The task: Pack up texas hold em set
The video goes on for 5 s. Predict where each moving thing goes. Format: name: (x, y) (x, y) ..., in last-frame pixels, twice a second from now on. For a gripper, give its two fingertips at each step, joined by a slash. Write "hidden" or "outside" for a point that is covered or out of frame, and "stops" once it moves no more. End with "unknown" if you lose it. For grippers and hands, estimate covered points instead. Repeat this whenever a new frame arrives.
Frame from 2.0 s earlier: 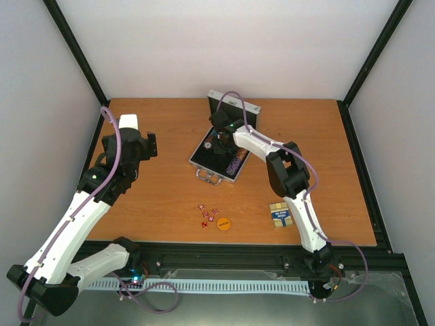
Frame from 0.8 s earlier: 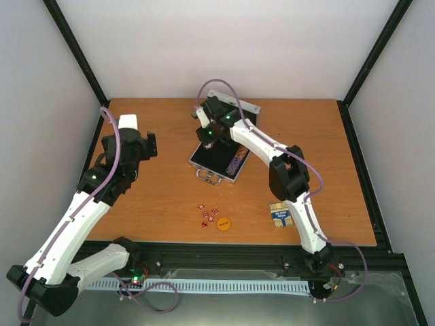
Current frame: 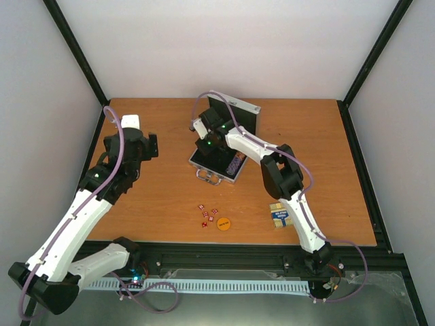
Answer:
robot's right gripper: (200, 148)/(200, 147) (200, 149)/(201, 149) (200, 149)/(204, 145) (197, 152)/(210, 141) (196, 146)/(210, 135) (204, 139)/(216, 133) (205, 149)/(218, 142) (203, 153)/(218, 144) (205, 154)/(220, 145) (205, 150)/(220, 142) (210, 158)/(224, 150)

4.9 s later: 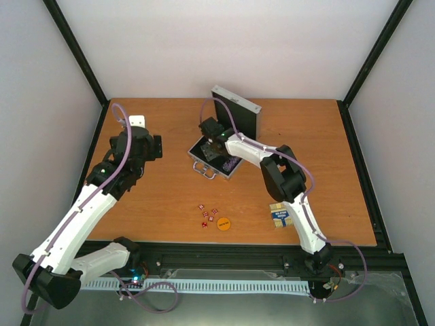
aluminium poker case: (225, 134) (224, 142) (226, 149) stops
robot's right gripper: (208, 153)/(222, 146) (214, 168)/(227, 160) (218, 180)/(233, 168) (206, 169)/(226, 156) (202, 164)/(216, 155) (203, 162)/(214, 158) (206, 164)/(216, 162) (205, 163)/(213, 161) (208, 162)/(211, 161) (209, 161)/(212, 160) (206, 162)/(215, 159)

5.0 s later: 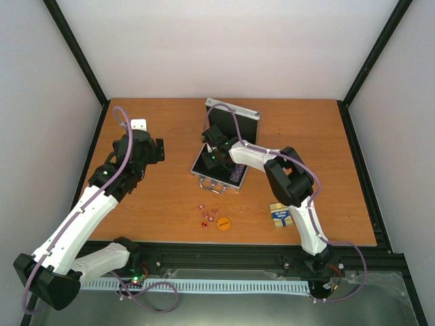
robot's left gripper: (128, 141)/(157, 140) (128, 141)/(157, 140) (129, 141)/(158, 140) (149, 143)/(176, 146) (179, 150)/(202, 158) (204, 147)/(217, 161) (215, 151)/(224, 164) (219, 153)/(225, 162) (216, 152)/(221, 160) (216, 153)/(219, 158) (216, 153)/(216, 153)
robot's right gripper: (206, 162)/(215, 159) (208, 160)/(220, 156) (208, 165)/(227, 155) (210, 153)/(232, 143) (236, 155)/(261, 151) (262, 158)/(287, 158) (267, 159)/(293, 160) (270, 161)/(295, 162) stops

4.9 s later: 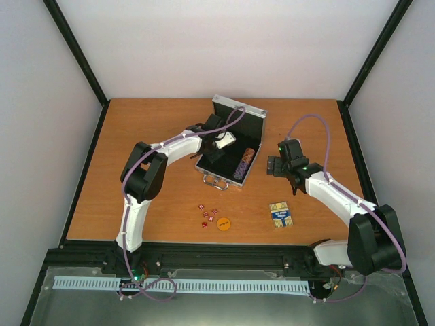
robot's left gripper: (216, 153)/(216, 153) (213, 148)/(213, 148) (204, 143)/(214, 154) (200, 143)/(211, 155) (199, 145)/(210, 158) (200, 140)/(211, 152) (199, 137)/(212, 150) (198, 136)/(213, 151) (194, 126)/(213, 140) (188, 129)/(209, 141) (187, 131)/(208, 143)
robot's right gripper: (272, 162)/(297, 164) (272, 164)/(297, 166) (271, 165)/(296, 167) (271, 165)/(296, 166) (271, 165)/(296, 166) (272, 166)/(297, 168) (272, 168)/(297, 170) (272, 168)/(297, 170) (266, 178)/(292, 178) (262, 203)/(288, 203) (266, 214)/(291, 215)

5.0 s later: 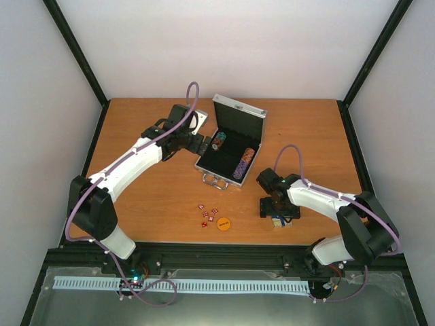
blue and yellow card box: (281, 215) (277, 212) (252, 158) (235, 146) stops
robot's left gripper: (187, 131)/(208, 143) (185, 131)/(207, 142) (168, 145)/(193, 149) (162, 146)/(188, 148) (162, 144)/(188, 145) (163, 145)/(188, 146) (163, 146)/(189, 147) stops
robot's right gripper: (266, 214)/(289, 215) (267, 210)/(284, 210) (242, 155)/(259, 150) (227, 145)/(239, 134) (227, 147)/(235, 133) (227, 152)/(235, 140) (227, 151)/(235, 138) (231, 149)/(238, 135) (232, 149)/(240, 133) (231, 148)/(243, 129) (223, 136)/(237, 125)

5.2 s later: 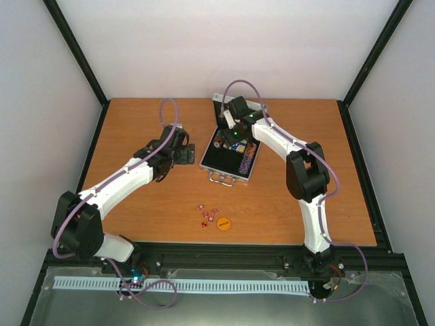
aluminium poker case: (234, 140) (235, 139) (235, 137) (235, 137) (235, 137) (235, 137) (234, 137) (231, 143) (229, 150) stops
brown poker chip: (216, 145) (216, 145) (217, 143) (217, 143) (217, 143) (217, 143) (216, 144) (214, 148) (212, 155) stops
blue and yellow card box: (236, 145) (236, 145) (236, 144) (235, 145) (235, 144) (235, 144) (235, 144) (232, 148) (231, 155) stops
robot's right gripper: (224, 141)/(239, 133) (226, 143)/(242, 138) (225, 141)/(240, 137) (228, 143)/(244, 138) (227, 139)/(244, 134) (225, 140)/(241, 134) (225, 141)/(241, 136) (223, 145)/(239, 139) (221, 157)/(240, 148) stops

